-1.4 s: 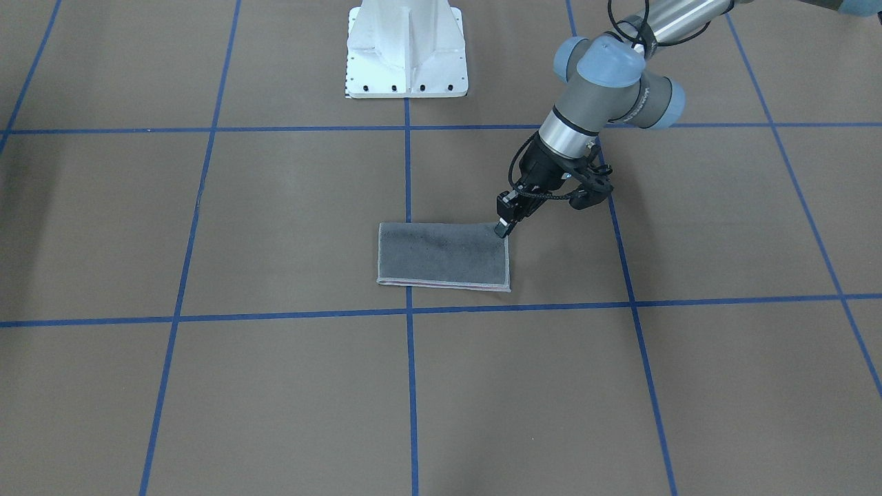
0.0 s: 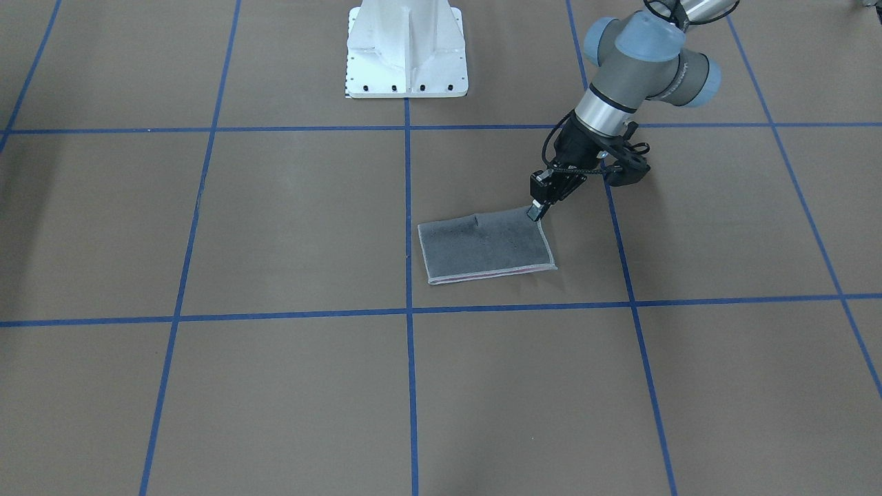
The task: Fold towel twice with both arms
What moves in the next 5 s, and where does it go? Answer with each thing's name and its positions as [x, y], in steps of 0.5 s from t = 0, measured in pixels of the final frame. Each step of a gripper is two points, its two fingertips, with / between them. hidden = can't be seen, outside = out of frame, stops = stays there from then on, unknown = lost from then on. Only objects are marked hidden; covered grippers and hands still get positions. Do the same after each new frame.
grey and pink towel: [487, 247] [469, 244] [452, 241] [441, 243] stops
robot's left gripper: [532, 219]/[532, 219] [496, 214]/[496, 215] [450, 207]/[450, 207] [412, 221]/[411, 222] [416, 236]/[415, 236] [427, 242]/[423, 243] [431, 234]/[401, 241] [476, 228]/[429, 233] [651, 239]/[598, 236] [851, 225]/[791, 217] outside

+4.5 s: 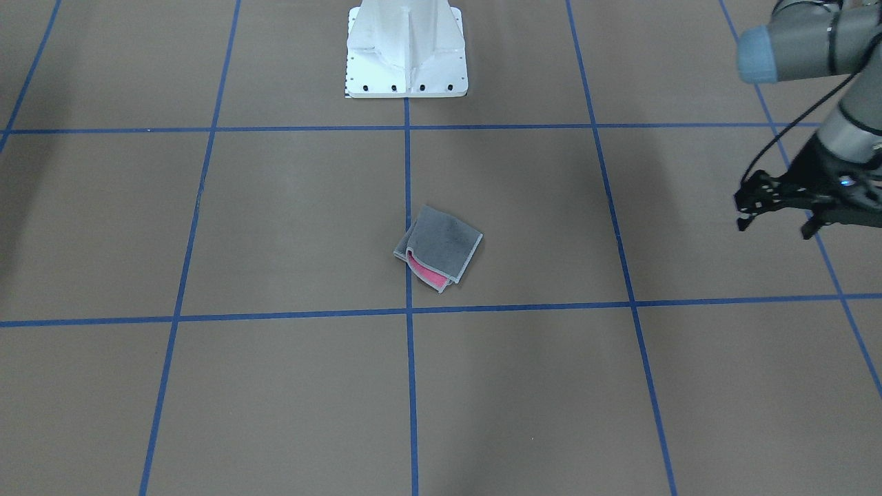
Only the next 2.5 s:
robot's left gripper: [838, 228]/[778, 219] outside outside outside outside outside

